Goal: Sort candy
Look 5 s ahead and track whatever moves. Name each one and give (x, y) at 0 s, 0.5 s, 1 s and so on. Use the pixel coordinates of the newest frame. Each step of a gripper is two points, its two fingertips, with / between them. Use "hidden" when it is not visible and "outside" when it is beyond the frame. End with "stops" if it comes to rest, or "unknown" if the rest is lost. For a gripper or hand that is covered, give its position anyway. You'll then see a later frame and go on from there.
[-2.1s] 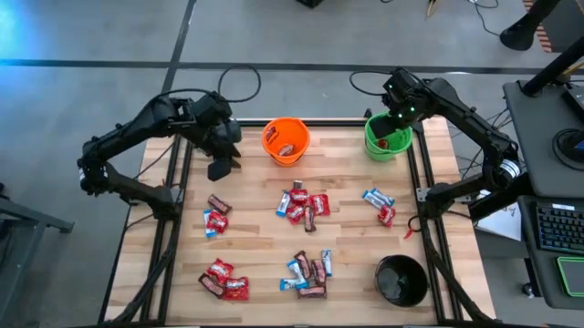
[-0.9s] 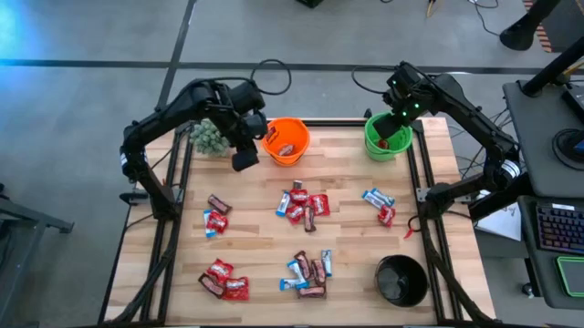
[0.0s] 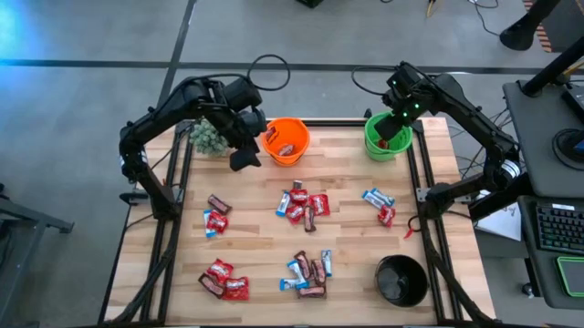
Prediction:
robot's left gripper: (259, 153)/(260, 165) (258, 152)/(260, 164) (258, 150)/(260, 163) (253, 159)/(255, 172) (258, 175)/(259, 188) (262, 188)/(263, 201) (283, 212)/(283, 227) (286, 233)/(282, 246) (299, 236)/(291, 249) (297, 245)/(290, 258) (286, 251)/(282, 262)
robot's right gripper: (386, 127)/(391, 124) (386, 128)/(391, 124) (388, 130)/(393, 126) (396, 141)/(400, 137) (394, 144)/(398, 140) (390, 149)/(394, 145) (390, 149)/(394, 146) (389, 150)/(394, 146) (387, 155)/(392, 152) (385, 159)/(390, 156) (385, 159)/(390, 156)

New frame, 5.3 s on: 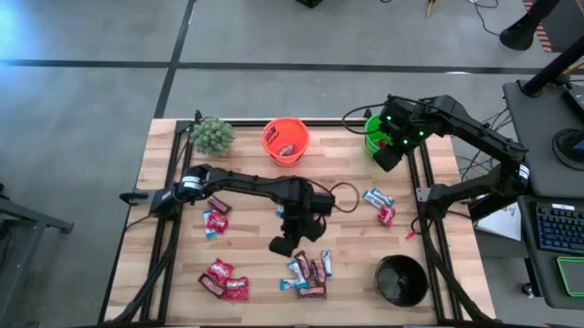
brown candy bar: (303, 264) (303, 264) (303, 264) (303, 264) (303, 264) (303, 264) (303, 264) (303, 264) (305, 264) (307, 258) (310, 249)
robot's left gripper: (296, 248)/(290, 257) (303, 243)/(296, 252) (309, 237)/(300, 246) (305, 240)/(297, 248) (309, 250)/(300, 258) (309, 254)/(300, 261) (308, 255)/(299, 262) (309, 255)/(300, 262) (305, 253)/(299, 259) (302, 255)/(302, 256) (294, 250)/(294, 250)

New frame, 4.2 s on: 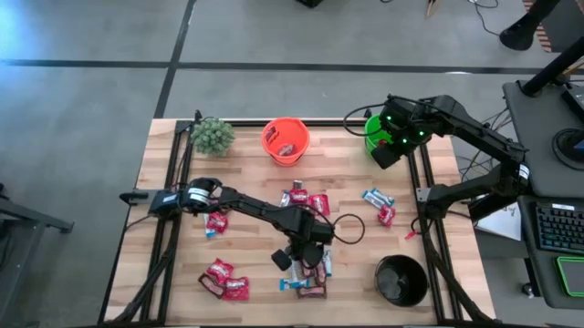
brown candy bar: (306, 263) (308, 255) (311, 246) (312, 223) (313, 192) (313, 160) (316, 151) (320, 147) (323, 148) (324, 150) (326, 152)
robot's left gripper: (303, 255)/(301, 257) (297, 254)/(297, 255) (300, 247)/(300, 247) (302, 213)/(302, 213) (299, 184)/(299, 184) (300, 153)/(300, 153) (308, 144)/(308, 144) (314, 142)/(314, 142) (314, 145)/(314, 145) (314, 145)/(314, 145) (312, 143)/(312, 149)
robot's right gripper: (385, 159)/(389, 156) (385, 159)/(389, 156) (380, 159)/(384, 156) (372, 160)/(376, 157) (365, 159)/(372, 153) (341, 154)/(346, 148) (330, 152)/(334, 147) (325, 155)/(329, 149) stops

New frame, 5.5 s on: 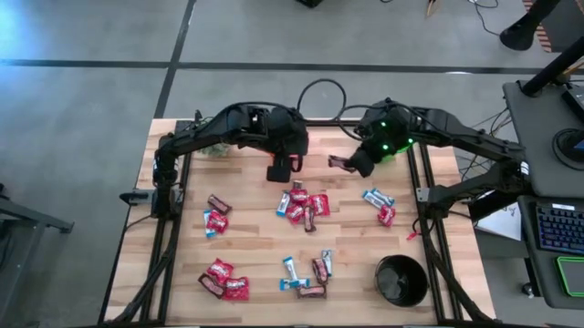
brown candy bar: (341, 163) (372, 188) (393, 218) hidden hidden (391, 282) stops
robot's left gripper: (297, 144)/(296, 157) (284, 150)/(283, 160) (283, 153)/(282, 164) (280, 151)/(279, 161) (279, 150)/(278, 160) (279, 150)/(278, 160) (279, 150)/(278, 161) (272, 143)/(272, 159) (269, 150)/(269, 166) (258, 144)/(257, 161) (255, 138)/(256, 155)
robot's right gripper: (346, 164)/(346, 164) (377, 189)/(377, 189) (400, 217)/(400, 217) (418, 256)/(418, 256) (414, 274)/(414, 273) (408, 281)/(411, 276) (406, 278)/(410, 271) (396, 245)/(402, 237) (384, 218)/(389, 210) (389, 212)/(394, 204) (378, 209)/(384, 201)

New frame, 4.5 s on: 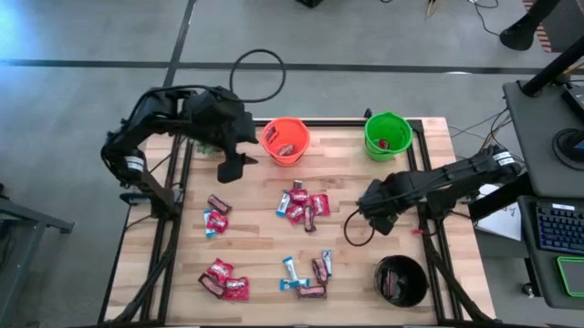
robot's left gripper: (258, 144)/(257, 161) (255, 138)/(256, 155) (250, 134)/(253, 152) (236, 128)/(237, 146) (235, 127)/(235, 146) (230, 125)/(230, 145) stops
robot's right gripper: (389, 212)/(394, 204) (378, 209)/(384, 201) (384, 208)/(392, 199) (381, 210)/(392, 208) (380, 213)/(392, 214) (382, 213)/(393, 216) (381, 215)/(389, 218) (382, 218)/(383, 218) (382, 214)/(383, 214) (384, 176)/(384, 176) (393, 141)/(394, 141)

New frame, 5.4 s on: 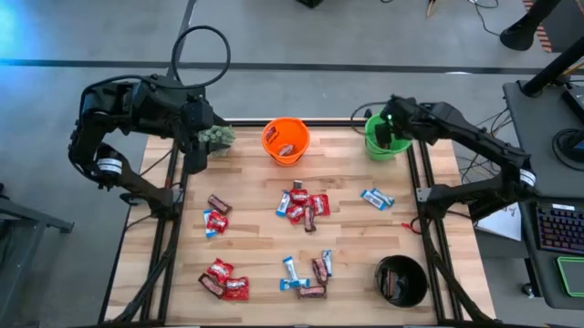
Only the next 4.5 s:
robot's left gripper: (230, 126)/(231, 145) (230, 126)/(231, 145) (230, 126)/(231, 145) (229, 125)/(231, 144) (227, 106)/(233, 125) (231, 110)/(236, 128) (232, 115)/(239, 131) (236, 125)/(242, 142) (246, 147)/(248, 162) (260, 151)/(262, 166)
robot's right gripper: (399, 127)/(399, 127) (395, 122)/(396, 122) (395, 122)/(398, 121) (391, 120)/(399, 119) (390, 122)/(397, 120) (390, 122)/(396, 119) (390, 121)/(396, 119) (390, 121)/(396, 119) (385, 123)/(390, 121) (383, 124)/(387, 122)

